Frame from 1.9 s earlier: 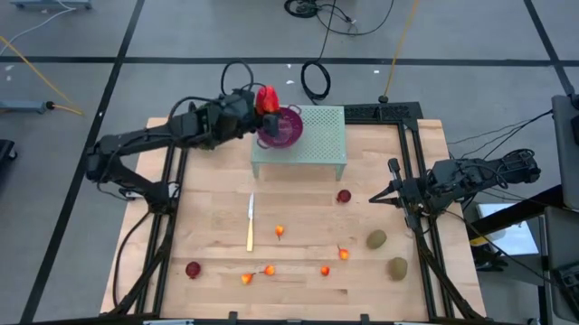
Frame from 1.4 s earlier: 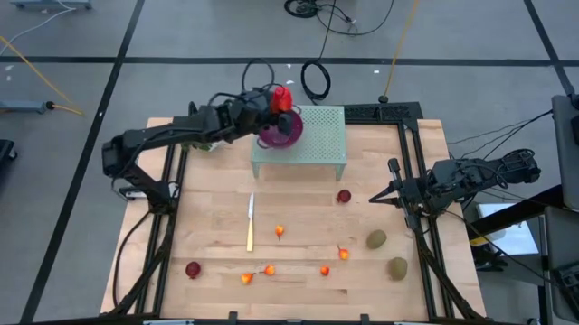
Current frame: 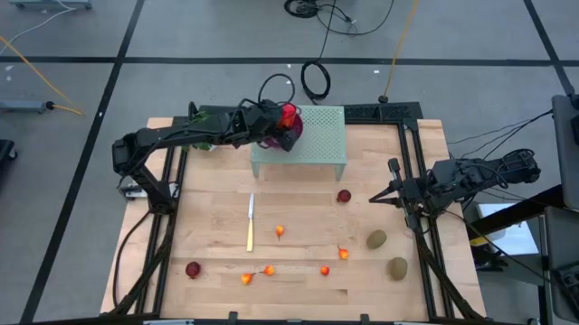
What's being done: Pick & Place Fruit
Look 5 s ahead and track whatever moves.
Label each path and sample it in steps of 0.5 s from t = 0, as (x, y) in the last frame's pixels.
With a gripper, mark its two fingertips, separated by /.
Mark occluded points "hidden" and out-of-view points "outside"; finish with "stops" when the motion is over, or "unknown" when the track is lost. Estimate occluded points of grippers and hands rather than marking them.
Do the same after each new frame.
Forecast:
red-orange mango: (286, 116) (287, 119) (288, 120) (288, 120) (287, 122) (286, 125) (284, 129) stops
robot's left gripper: (281, 119)/(291, 127) (282, 120)/(291, 128) (281, 121)/(292, 130) (281, 120)/(293, 130) (281, 120)/(293, 129) (282, 120)/(293, 130) (281, 117)/(296, 130) (269, 109)/(286, 121) (269, 156)/(279, 164) (247, 207)/(255, 212) (218, 226)/(225, 229)

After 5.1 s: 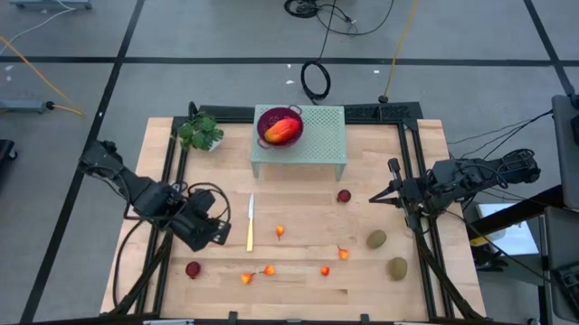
dark red plum: (193, 269) (193, 269) hidden hidden hidden hidden hidden hidden hidden hidden (249, 218)
robot's left gripper: (213, 231)/(220, 233) (202, 243)/(212, 248) (182, 252)/(205, 262) (183, 261)/(206, 269) (178, 263)/(200, 270) (181, 266)/(202, 272) (183, 268)/(204, 274) (186, 267)/(199, 271) (190, 266)/(201, 268) (213, 258)/(222, 261) (243, 221)/(250, 227)

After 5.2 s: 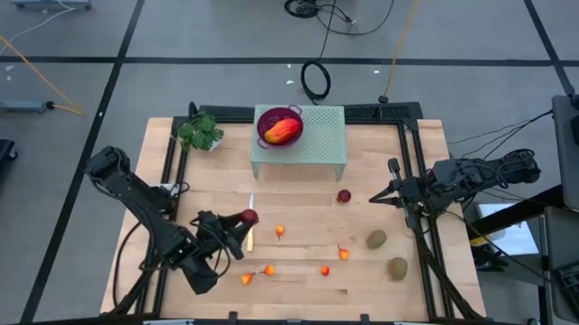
dark red plum: (249, 218) (261, 213) (271, 162) (278, 130) (280, 125) (281, 120) (281, 119) (279, 120) (277, 122) stops
robot's left gripper: (248, 214)/(254, 221) (259, 208)/(266, 214) (284, 166)/(291, 170) (270, 107)/(280, 112) (273, 103)/(282, 110) (274, 110)/(281, 118) (275, 111)/(282, 120) (276, 112)/(285, 124) (277, 97)/(288, 111) (277, 117)/(282, 123) (281, 145)/(282, 145)

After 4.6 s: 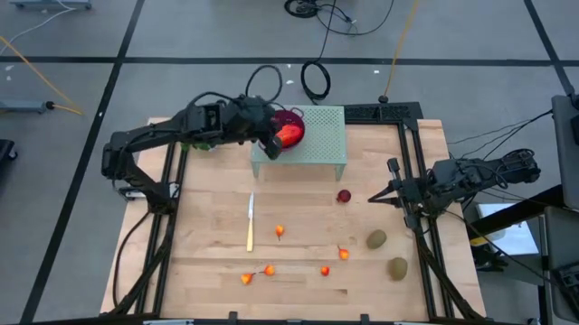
robot's left gripper: (279, 124)/(282, 127) (280, 148)/(280, 148) (279, 169)/(279, 169) (255, 172)/(255, 172) (239, 171)/(239, 171) (227, 170)/(227, 170) stops
robot's right gripper: (368, 201)/(368, 201) (364, 202)/(364, 202) (351, 210)/(351, 210) (339, 203)/(339, 203) (337, 203)/(337, 203) (349, 208)/(349, 207) (365, 223)/(365, 223) (370, 226)/(370, 226) (375, 230)/(373, 224) (382, 241)/(375, 227) (382, 241)/(375, 227)

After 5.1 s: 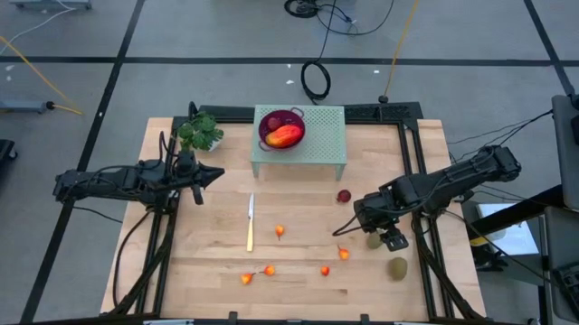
brown kiwi: (376, 239) (376, 239) (376, 239) (376, 239) (376, 239) (376, 239) (376, 239) (376, 239) (376, 239) hidden (356, 234)
robot's right gripper: (382, 241)/(375, 227) (381, 241)/(375, 227) (380, 242)/(372, 224) (375, 245)/(367, 225) (375, 245)/(368, 224) (382, 244)/(372, 225) (386, 250)/(373, 232) (383, 250)/(371, 232) (379, 250)/(370, 234) (377, 249)/(370, 237) (360, 245)/(355, 233)

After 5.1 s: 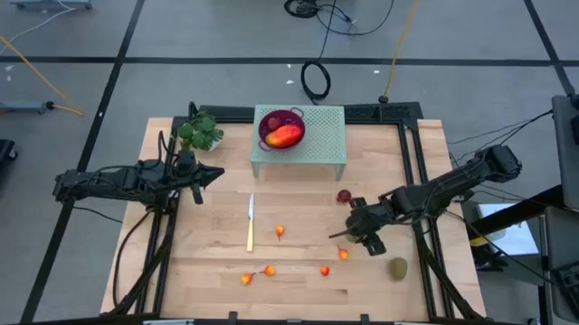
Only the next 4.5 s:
brown kiwi: (356, 234) (323, 212) (309, 183) (310, 158) (310, 138) (300, 114) (288, 111) (284, 111) stops
robot's right gripper: (354, 242)/(349, 229) (314, 221)/(314, 208) (302, 187)/(302, 178) (304, 166)/(303, 158) (304, 141)/(308, 127) (290, 118)/(295, 103) (279, 116)/(284, 102) (276, 117)/(280, 103) stops

